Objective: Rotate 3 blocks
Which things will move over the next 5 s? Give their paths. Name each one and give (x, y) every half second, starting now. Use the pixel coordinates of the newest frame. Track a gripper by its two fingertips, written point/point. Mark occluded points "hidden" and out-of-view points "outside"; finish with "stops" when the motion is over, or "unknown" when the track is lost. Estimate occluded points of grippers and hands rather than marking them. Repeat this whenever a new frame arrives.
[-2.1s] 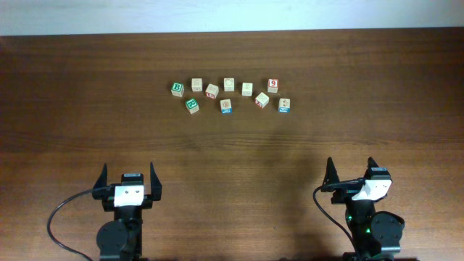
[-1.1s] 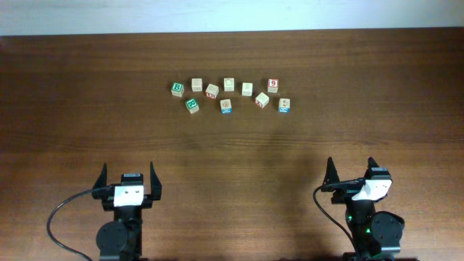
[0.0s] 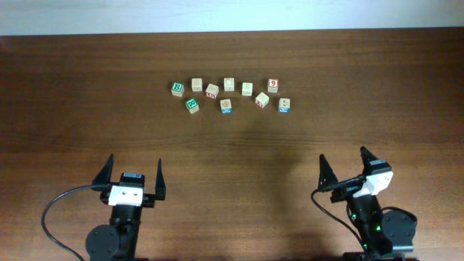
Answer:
wooden block with blue side: (284, 105) (284, 105) (284, 105) hidden hidden hidden hidden hidden hidden (299, 149) (299, 149)
wooden block with red letter: (262, 100) (262, 100) (262, 100) (262, 100) (262, 100) (262, 100) (262, 100) hidden hidden hidden (266, 123)
robot's left gripper: (115, 155)/(158, 160) (118, 137)/(161, 145) (137, 100)/(173, 109) (128, 102)/(165, 105) (123, 105)/(161, 103) stops
robot's right gripper: (322, 158)/(359, 150) (315, 135)/(350, 126) (309, 110)/(341, 107) (279, 89)/(299, 92) (278, 103)/(289, 104) (296, 116)/(300, 117) (297, 144)/(300, 144) (286, 122)/(305, 121) (255, 94)/(271, 104) (259, 91)/(267, 96) (263, 123)/(269, 123)

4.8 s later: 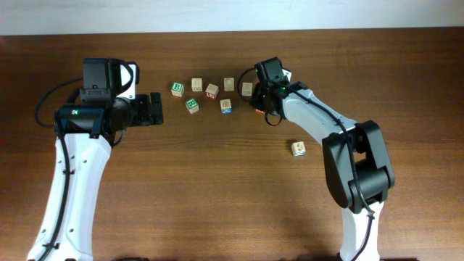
wooden block with blue side: (299, 149) (299, 149) (299, 149) hidden hidden hidden (300, 149) (301, 148) (302, 148) (289, 148) hidden
wooden block with red letter: (260, 107) (274, 149) (286, 149) (286, 149) (286, 149) (288, 148) (289, 148) (290, 148) (291, 148) (278, 148) hidden
wooden block with blue D: (226, 107) (226, 107) (226, 107) hidden hidden hidden (275, 150) (276, 149) (277, 149) (266, 149) (257, 149)
robot's right gripper: (259, 102)/(266, 104) (270, 143)/(277, 143) (280, 143)/(291, 144) (226, 94)/(242, 92) (227, 110)/(235, 108) (252, 151)/(260, 149) (270, 153)/(283, 151) (276, 139)/(290, 137) (317, 145)/(328, 147) (297, 148)/(306, 149) (275, 146)/(285, 147)

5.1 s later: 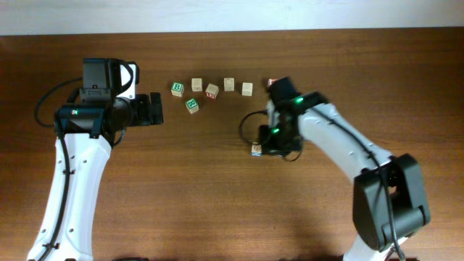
robot's right gripper: (264, 153)/(269, 153) (254, 160)/(255, 160) (259, 157)/(260, 157) (257, 154)/(258, 154) (293, 145)/(293, 145) (285, 147)/(285, 147) (280, 140)/(280, 140) (275, 163)/(275, 163) (274, 156)/(274, 156) (274, 155)/(274, 155) (291, 135)/(291, 135)

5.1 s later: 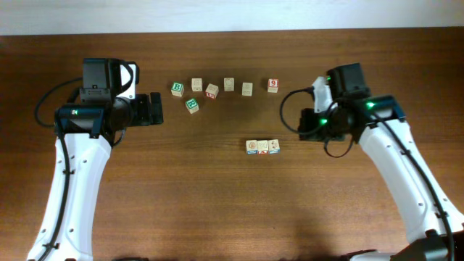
robot's left gripper: (122, 108)/(160, 106) (137, 108)/(172, 107) (186, 115)/(186, 115) (233, 144)/(233, 144) (247, 149)/(247, 149) (246, 149)/(246, 149) (228, 150)/(228, 150) stops
robot's right gripper: (299, 132)/(299, 132) (307, 133)/(307, 133) (301, 134)/(301, 134) (290, 136)/(290, 136) (285, 139)/(285, 139) (277, 140)/(277, 140) (272, 143)/(272, 143) (275, 132)/(280, 132) (274, 158)/(275, 158) (274, 158)/(275, 158) (278, 144)/(278, 144)

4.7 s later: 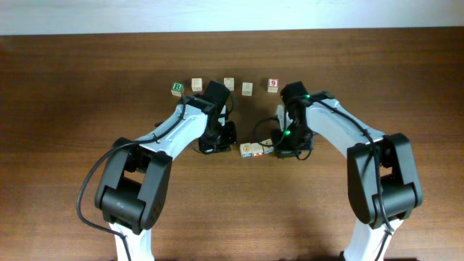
robot's right gripper: (279, 155)/(280, 155) (275, 146)/(275, 146) (278, 143)/(278, 143) (261, 143)/(262, 143) (282, 137)/(283, 137) (283, 135)/(283, 135) (282, 134)/(282, 134) (277, 141)/(278, 141) (276, 141)/(276, 141) (276, 143)/(276, 143) (277, 146)/(277, 146)

